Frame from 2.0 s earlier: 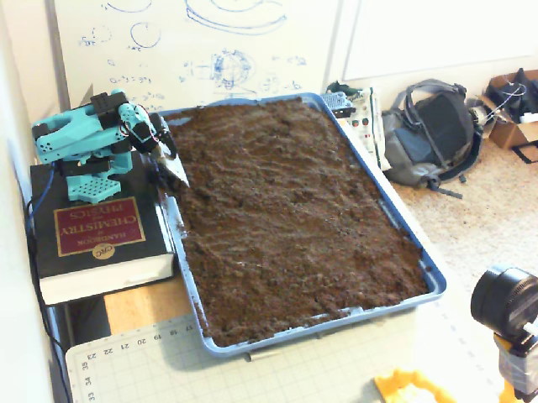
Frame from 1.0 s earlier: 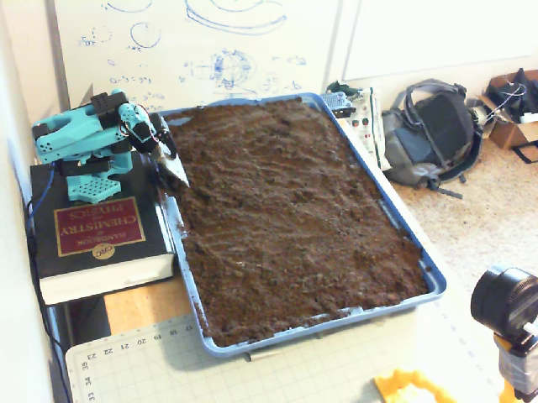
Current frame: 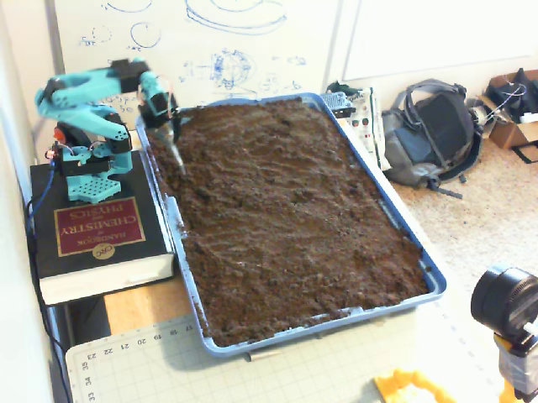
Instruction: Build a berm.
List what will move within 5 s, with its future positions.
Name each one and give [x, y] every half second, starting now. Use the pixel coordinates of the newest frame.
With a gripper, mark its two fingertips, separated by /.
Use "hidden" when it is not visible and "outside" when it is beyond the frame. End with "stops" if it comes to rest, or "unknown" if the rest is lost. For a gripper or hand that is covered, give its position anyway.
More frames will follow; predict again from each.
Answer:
metal scraper blade: [171, 148] [187, 156] [184, 162] [181, 161] [188, 161] [197, 161] [207, 163] [214, 166] [217, 166] [223, 163] [234, 147]
robot gripper: [168, 143]/[177, 140] [187, 151]/[195, 149] [183, 156]/[191, 153] [181, 156]/[188, 154] [189, 157]/[197, 154] [198, 157]/[205, 154] [207, 159]/[215, 156] [215, 162]/[223, 158] [218, 161]/[226, 158] [223, 158]/[231, 155] [232, 142]/[239, 138]

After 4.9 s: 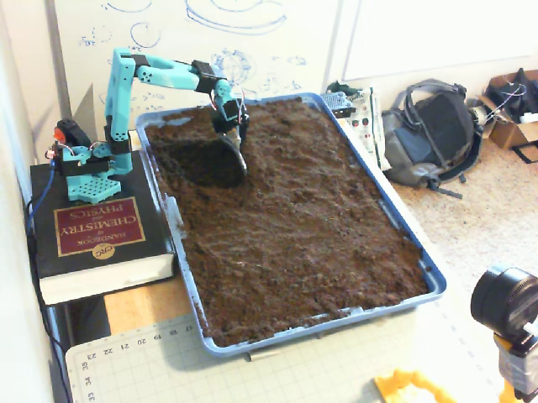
metal scraper blade: [235, 151] [226, 132] [195, 134] [178, 141] [171, 151] [182, 155] [193, 153] [207, 148] [217, 140] [216, 131] [195, 122]
robot gripper: [234, 145]/[241, 142] [223, 127]/[231, 123] [193, 129]/[201, 126] [177, 136]/[185, 133] [171, 146]/[178, 144] [181, 150]/[189, 146] [192, 148]/[200, 145] [206, 144]/[213, 140] [214, 136]/[222, 133] [212, 127]/[219, 123] [191, 118]/[198, 114]

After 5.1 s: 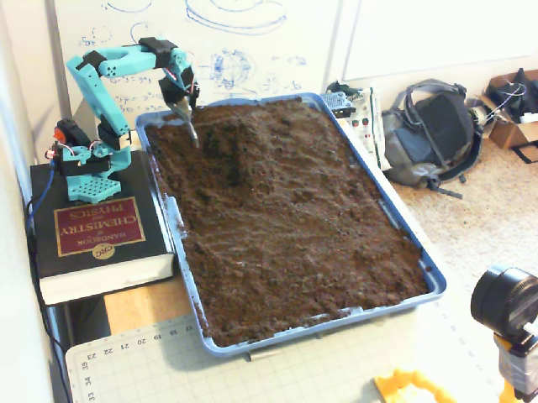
metal scraper blade: [187, 120] [179, 125] [187, 133] [191, 135] [196, 137] [200, 139] [209, 136] [208, 138] [197, 146] [186, 154] [184, 187]
robot gripper: [184, 116]/[192, 113] [177, 120]/[185, 117] [185, 128]/[192, 125] [190, 131]/[197, 127] [194, 133]/[202, 130] [199, 135]/[207, 132] [208, 131]/[216, 128] [205, 133]/[213, 130] [194, 141]/[202, 139] [182, 149]/[191, 147] [183, 180]/[192, 175]

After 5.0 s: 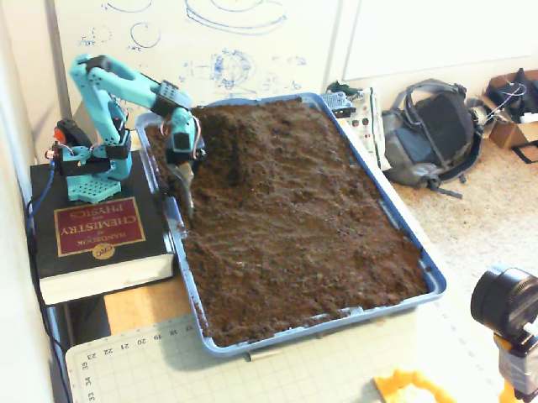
metal scraper blade: [184, 187] [192, 196] [198, 198] [203, 197] [210, 195] [217, 195] [224, 195] [226, 194] [227, 194] [228, 194] [246, 180]
robot gripper: [183, 180]/[192, 175] [192, 190]/[200, 185] [198, 193]/[207, 188] [203, 192]/[211, 187] [210, 190]/[218, 186] [217, 190]/[226, 186] [224, 190]/[234, 186] [226, 189]/[235, 185] [227, 189]/[236, 185] [228, 189]/[237, 185] [244, 176]/[254, 171]

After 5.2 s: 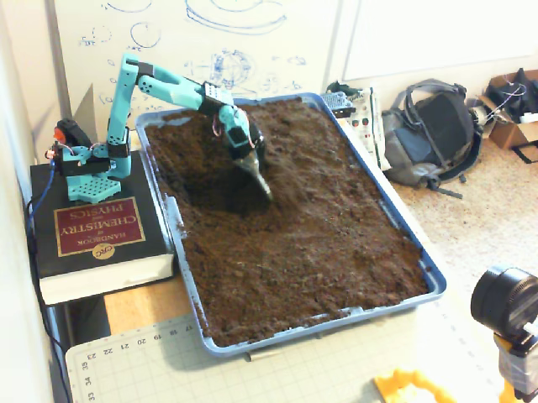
metal scraper blade: [255, 174] [276, 152] [298, 131] [312, 147] [306, 184] [307, 184] [303, 177] [290, 178] [283, 167] [293, 141] [295, 131]
robot gripper: [252, 170]/[261, 165] [271, 149]/[279, 145] [290, 128]/[297, 125] [304, 148]/[313, 145] [300, 183]/[309, 183] [301, 182]/[310, 180] [298, 175]/[307, 173] [284, 175]/[293, 173] [278, 165]/[286, 164] [286, 138]/[294, 137] [288, 128]/[297, 125]

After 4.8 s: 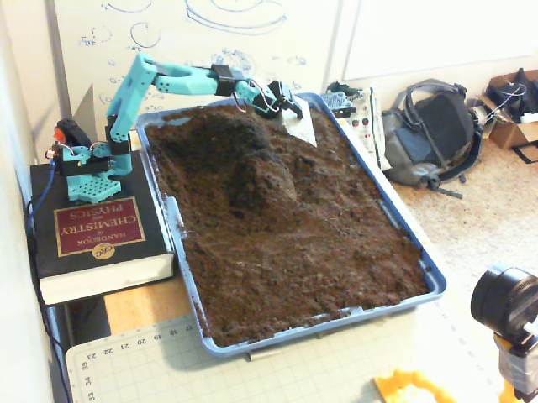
metal scraper blade: [299, 123] [288, 142] [278, 152] [269, 150] [260, 143] [268, 127] [266, 124] [265, 126] [262, 129] [255, 126] [272, 110]
robot gripper: [293, 120]/[301, 118] [282, 140]/[291, 137] [272, 149]/[280, 147] [263, 147]/[271, 145] [255, 139]/[263, 137] [261, 123]/[269, 119] [261, 121]/[269, 117] [260, 122]/[267, 118] [257, 125]/[264, 122] [250, 122]/[258, 119] [265, 106]/[273, 103]

